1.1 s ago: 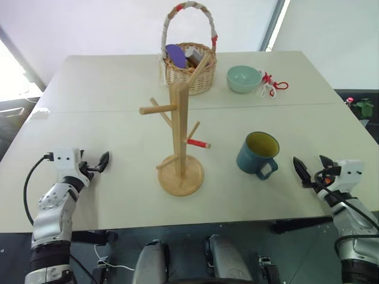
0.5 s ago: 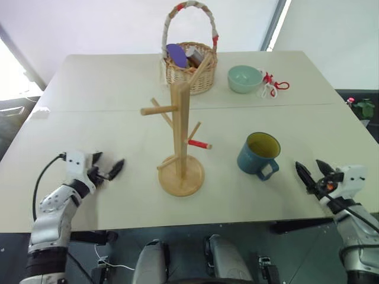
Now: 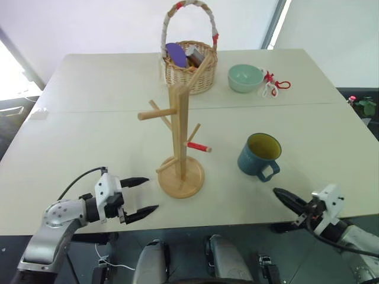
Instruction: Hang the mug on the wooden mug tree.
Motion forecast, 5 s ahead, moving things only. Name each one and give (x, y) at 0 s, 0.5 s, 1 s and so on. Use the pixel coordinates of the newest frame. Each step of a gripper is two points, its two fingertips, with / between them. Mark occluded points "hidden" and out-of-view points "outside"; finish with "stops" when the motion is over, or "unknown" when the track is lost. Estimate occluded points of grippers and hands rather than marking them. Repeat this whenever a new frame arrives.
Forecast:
blue mug with olive interior: (259, 156) (262, 155) (266, 154) (269, 153) (270, 154) (256, 166) (227, 174) (208, 172) (199, 170) (190, 170) (191, 168)
left gripper: (149, 179)/(159, 205) (164, 183)/(171, 213) (171, 182)/(179, 214) (176, 180)/(184, 213) (179, 175)/(188, 208) (169, 166)/(179, 197) (155, 157)/(164, 186) (147, 153)/(155, 182) (145, 149)/(153, 178) (145, 144)/(154, 175) (129, 140)/(143, 162)
right gripper: (273, 190)/(275, 188) (269, 186)/(275, 183) (274, 179)/(286, 176) (279, 171)/(294, 167) (282, 162)/(291, 160) (270, 161)/(274, 157) (242, 157)/(245, 152) (223, 150)/(226, 145) (212, 147)/(214, 141) (204, 150)/(209, 132) (225, 146)/(236, 126)

